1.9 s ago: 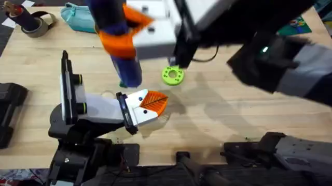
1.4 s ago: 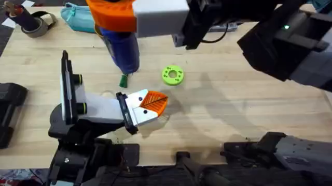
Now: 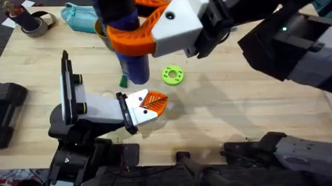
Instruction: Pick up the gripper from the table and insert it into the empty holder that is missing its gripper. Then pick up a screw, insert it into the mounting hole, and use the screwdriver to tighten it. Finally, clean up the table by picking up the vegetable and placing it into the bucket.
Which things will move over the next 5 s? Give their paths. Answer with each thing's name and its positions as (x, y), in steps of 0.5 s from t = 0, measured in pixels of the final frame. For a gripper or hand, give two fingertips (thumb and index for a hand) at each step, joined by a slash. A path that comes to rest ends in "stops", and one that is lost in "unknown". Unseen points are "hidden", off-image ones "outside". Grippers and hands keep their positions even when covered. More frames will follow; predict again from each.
blue electric screwdriver: (123, 31) (123, 38) (122, 44) (121, 50) (120, 53) (119, 54) (119, 54) (119, 54) (119, 54) (123, 46) (144, 31)
right gripper: (107, 27)/(117, 6) (109, 39)/(116, 18) (111, 51)/(115, 29) (112, 61)/(114, 39) (112, 62)/(113, 41) (111, 62)/(113, 43) (110, 63)/(112, 43) (110, 63)/(112, 43) (110, 63)/(112, 43) (111, 47)/(115, 30) (126, 16)/(133, 5)

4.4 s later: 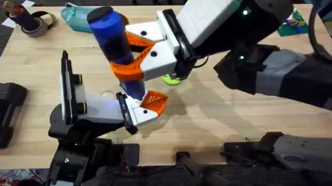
blue electric screwdriver: (119, 54) (136, 30) (167, 35) (197, 39) (221, 47) (223, 54) stops
left gripper: (168, 96)/(168, 98) (168, 96)/(169, 98) (168, 96)/(168, 98) (168, 96)/(168, 98) (167, 94)/(167, 96) (166, 92)/(166, 93) (158, 78)/(171, 98) (139, 58)/(163, 74) (117, 46)/(149, 53) (108, 53)/(138, 60) (107, 61)/(133, 66)
right gripper: (110, 63)/(112, 43) (117, 13)/(125, 2) (150, 26)/(158, 15) (183, 38)/(190, 28) (209, 51)/(213, 43) (213, 56)/(217, 49) (209, 51)/(216, 35) (202, 29)/(217, 11) (205, 36)/(222, 18) (217, 55)/(239, 42) (221, 60)/(244, 49)

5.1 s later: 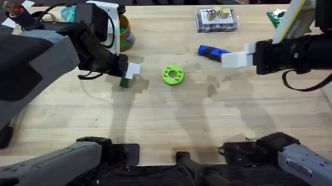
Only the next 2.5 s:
dark green cord bundle: (125, 75) (125, 75) (125, 75) (125, 75) (129, 81) (139, 94)
toy corn with green husk: hidden hidden hidden hidden (108, 46) (103, 76)
left gripper: (107, 63)/(132, 67) (107, 63)/(132, 67) (106, 63)/(132, 67) (106, 63)/(132, 66) (102, 62)/(130, 65) (95, 59)/(123, 60)
right gripper: (221, 60)/(244, 49) (221, 60)/(244, 49) (225, 60)/(250, 52) (229, 59)/(255, 54) (234, 59)/(260, 56) (238, 60)/(264, 57)
hand on the left: outside outside outside outside (110, 48)/(114, 42) (103, 80)/(109, 74)
hand on the right: outside outside outside outside (122, 108)/(126, 102) (130, 104)/(135, 99)

